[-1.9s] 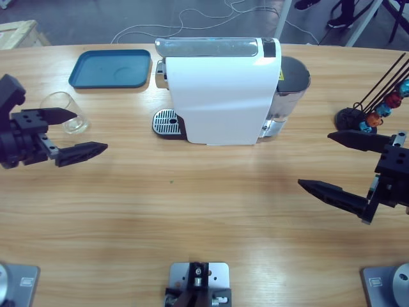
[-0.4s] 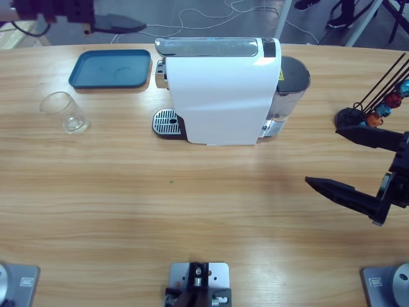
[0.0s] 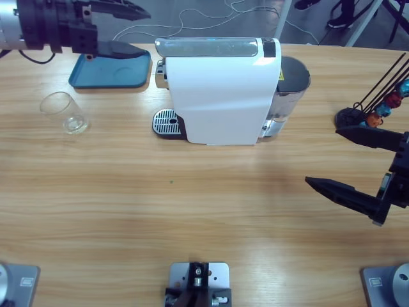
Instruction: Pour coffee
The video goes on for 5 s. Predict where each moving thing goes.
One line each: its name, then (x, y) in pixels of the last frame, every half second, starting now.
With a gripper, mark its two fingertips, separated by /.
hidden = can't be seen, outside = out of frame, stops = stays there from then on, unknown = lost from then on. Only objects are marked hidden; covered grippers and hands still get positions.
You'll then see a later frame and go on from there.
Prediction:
chrome coffee machine lever: (206, 47) (206, 47) (206, 47) (234, 33) (255, 22) stops
left gripper: (148, 52)/(151, 16) (150, 60)/(158, 10) (162, 49)/(166, 19) (148, 22)/(150, 8) (137, 0)/(137, 0) outside (31, 127)/(0, 99) (27, 128)/(0, 101) (24, 129)/(0, 102) stops
right gripper: (305, 178)/(336, 131) (305, 178)/(336, 131) (305, 178)/(336, 131) (305, 179)/(336, 131) (306, 179)/(336, 130) (331, 154)/(368, 114) (362, 101)/(401, 72) outside (401, 85)/(408, 64) (396, 86)/(408, 67) (393, 86)/(408, 71)

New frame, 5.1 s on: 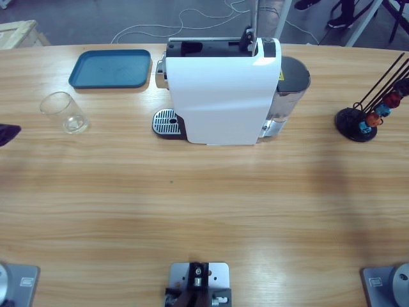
blue coffee capsule: (404, 88) (404, 88) (404, 88) (405, 88) (406, 88) hidden (313, 44) (199, 67) (166, 42) (184, 42) (181, 38)
right gripper: (393, 86)/(408, 72) (394, 87)/(408, 74) (395, 87)/(408, 76) (396, 88)/(408, 79) (397, 90)/(408, 81) outside (307, 59)/(319, 37) (200, 77)/(204, 53) (171, 52)/(173, 34) (189, 51)/(190, 34) (185, 49)/(187, 31)

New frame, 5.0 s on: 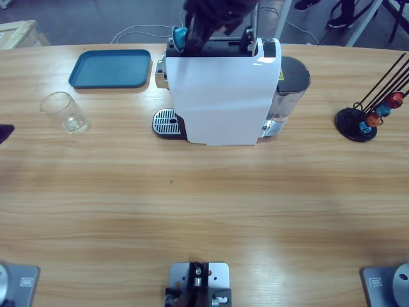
chrome coffee machine lever: (254, 22) (254, 22) (254, 22) (254, 22) (254, 22) (254, 22) (254, 22) (241, 19) (223, 24) (217, 32) (212, 39)
left gripper: (15, 127)/(0, 101) (12, 127)/(0, 100) (38, 100)/(0, 79) (55, 102)/(14, 98) (32, 118)/(0, 106) (34, 117)/(0, 104) (36, 116)/(0, 104) (38, 116)/(0, 104) (38, 116)/(0, 104) (40, 108)/(1, 97) (43, 100)/(3, 91)
right gripper: (185, 49)/(187, 31) (184, 55)/(190, 24) (278, 29)/(284, 0) outside outside outside outside outside (204, 6)/(190, 3) (197, 23)/(193, 10) (189, 39)/(196, 17)

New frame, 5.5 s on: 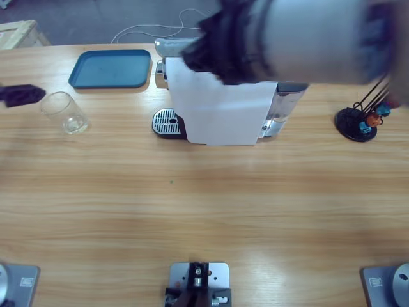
clear glass cup: (65, 113) (65, 113) (65, 113) (65, 113) (76, 112) (107, 113) (137, 105) (153, 106) (160, 110) stops
left gripper: (45, 92)/(4, 84) (59, 97)/(27, 88) (73, 102)/(50, 92) (87, 104)/(71, 95) (94, 107)/(77, 98) (125, 111)/(99, 99) (154, 106)/(135, 87) (170, 109)/(150, 88) (174, 115)/(153, 95) (154, 121)/(127, 99) (108, 128)/(79, 107)
right gripper: (181, 55)/(198, 24) (203, 74)/(231, 38) (225, 93)/(265, 52) (241, 113)/(289, 68) (242, 109)/(290, 67) (265, 105)/(314, 63) (316, 110)/(368, 67) (330, 111)/(383, 68) (330, 117)/(382, 74) (328, 115)/(372, 73) (306, 78)/(325, 42)

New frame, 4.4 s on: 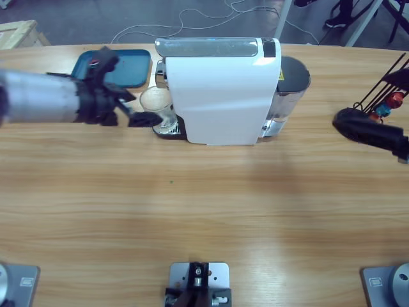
left gripper: (163, 120)/(137, 98) (117, 127)/(88, 105) (72, 134)/(40, 113) (44, 139)/(11, 118) stops
right gripper: (332, 122)/(382, 79) (310, 86)/(334, 48) (288, 49)/(287, 18) (273, 30)/(257, 2) (268, 35)/(251, 8) outside outside (265, 27)/(249, 0) (267, 30)/(250, 3) (268, 35)/(251, 6) (267, 37)/(249, 11)

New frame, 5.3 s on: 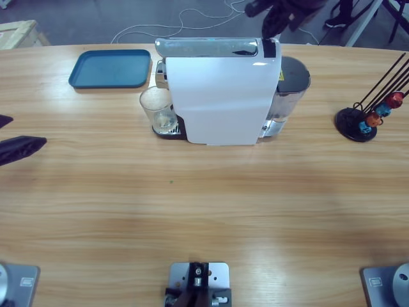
left gripper: (47, 139)/(13, 118) (47, 139)/(13, 118) (47, 139)/(13, 118) (48, 140)/(15, 119) (49, 141)/(16, 120) (49, 141)/(16, 120) (50, 141)/(17, 120) (51, 141)/(18, 121) (53, 142)/(18, 120) (56, 142)/(21, 121) (59, 142)/(24, 121)
right gripper: (265, 38)/(246, 13) (272, 11)/(256, 0) (256, 19)/(242, 0) (267, 31)/(249, 7) (274, 39)/(255, 10) (272, 31)/(254, 1) outside outside outside outside (257, 35)/(246, 0)

